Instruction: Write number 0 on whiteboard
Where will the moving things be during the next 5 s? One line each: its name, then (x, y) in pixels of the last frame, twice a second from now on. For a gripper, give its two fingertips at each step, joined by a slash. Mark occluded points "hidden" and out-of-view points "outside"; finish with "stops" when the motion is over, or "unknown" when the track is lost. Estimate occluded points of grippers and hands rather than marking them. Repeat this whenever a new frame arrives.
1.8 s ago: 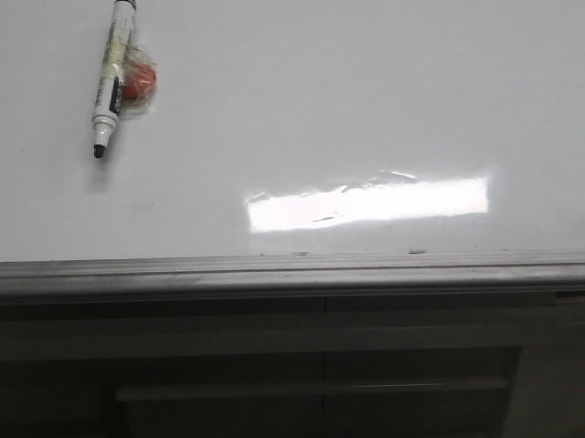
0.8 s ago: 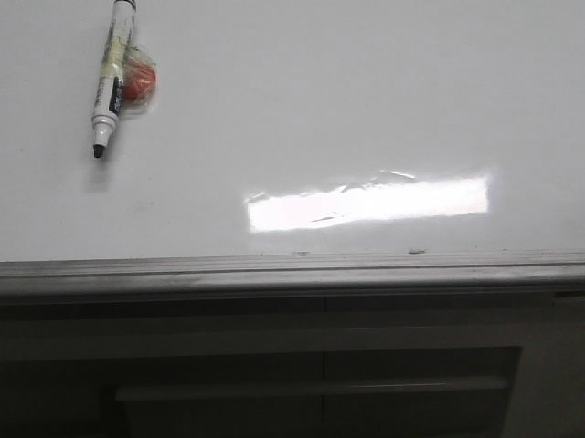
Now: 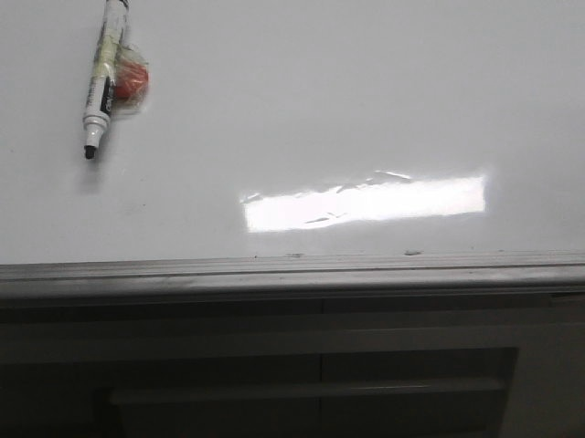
white marker with taped red magnet: (116, 75) (116, 75) (116, 75) (118, 75) (127, 73) (238, 52) (291, 44) (289, 47) (281, 45) (264, 36) (306, 62)
left gripper: outside outside outside (136, 84)/(78, 107) (133, 131)/(96, 141) (170, 176)/(169, 140) (185, 192)/(203, 135) (182, 192)/(202, 135) (180, 198)/(200, 139) (183, 149)/(163, 98) (192, 68)/(110, 32)
right gripper: outside outside outside outside outside outside outside outside (304, 37)/(314, 11) (288, 8)/(301, 0) (328, 25)/(340, 11)

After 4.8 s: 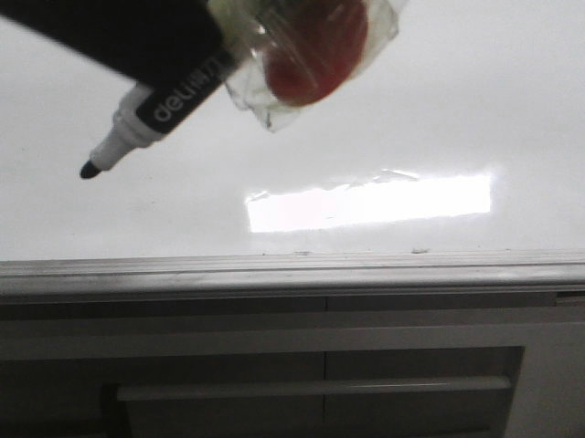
white marker with taped red magnet: (252, 33) (365, 75) (385, 3) (335, 29) (309, 64) (344, 95) (397, 52) (334, 28) (271, 4) (202, 6) (133, 8)
right gripper: (279, 0)/(292, 0) (377, 50)/(388, 23) outside (318, 16)/(336, 13) (300, 44)/(320, 39) (334, 77)/(354, 70) (405, 35)/(422, 29) outside outside outside outside

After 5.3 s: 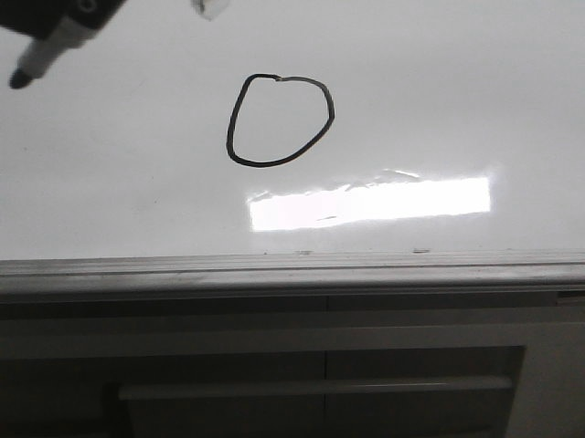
white marker with taped red magnet: (91, 9) hidden hidden hidden hidden hidden (133, 55) (146, 60) (168, 98) (178, 121) (179, 121)
left gripper: (69, 0)/(32, 32) (37, 41)/(23, 14) outside outside outside (53, 0)/(26, 5) (139, 93)/(110, 104) (185, 137)/(156, 149) (201, 138)/(159, 152) (181, 95)/(101, 120) (156, 55)/(46, 89)

